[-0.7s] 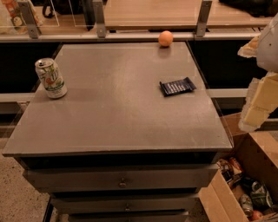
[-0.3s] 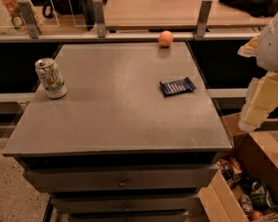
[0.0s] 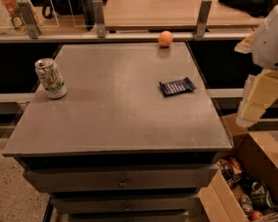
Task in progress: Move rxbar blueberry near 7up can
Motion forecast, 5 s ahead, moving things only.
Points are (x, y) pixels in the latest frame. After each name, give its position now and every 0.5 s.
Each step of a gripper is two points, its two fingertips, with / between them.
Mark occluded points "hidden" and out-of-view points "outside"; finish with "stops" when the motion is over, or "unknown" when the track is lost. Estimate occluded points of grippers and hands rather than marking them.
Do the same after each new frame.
dark blue rxbar blueberry: (178, 87) (178, 87) (178, 87) (178, 87) (178, 87) (178, 87) (178, 87) (178, 87) (178, 87) (177, 87) (173, 81)
robot gripper: (243, 124)/(237, 49) (223, 109)/(211, 42) (210, 100)/(194, 40) (202, 97)/(183, 44) (195, 98)/(179, 52) (189, 99)/(174, 61) (186, 101)/(173, 65) (185, 102)/(174, 69) (182, 100)/(176, 75) (181, 92)/(177, 79) (176, 86)/(173, 74)

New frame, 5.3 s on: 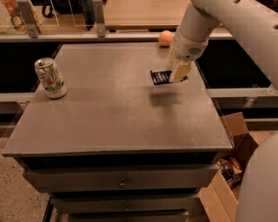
dark blue rxbar blueberry: (169, 77) (157, 71) (141, 70) (126, 71) (111, 75) (101, 79) (93, 83) (86, 87) (81, 91) (77, 96) (78, 100)
robot gripper: (173, 82)/(169, 70) (161, 76)/(157, 64) (146, 75)/(142, 62) (130, 77)/(127, 64) (116, 80)/(113, 68) (106, 83)/(102, 71) (97, 87)/(94, 75) (90, 91)/(87, 79) (86, 95)/(82, 83) (83, 100)/(78, 83) (87, 103)/(77, 74)

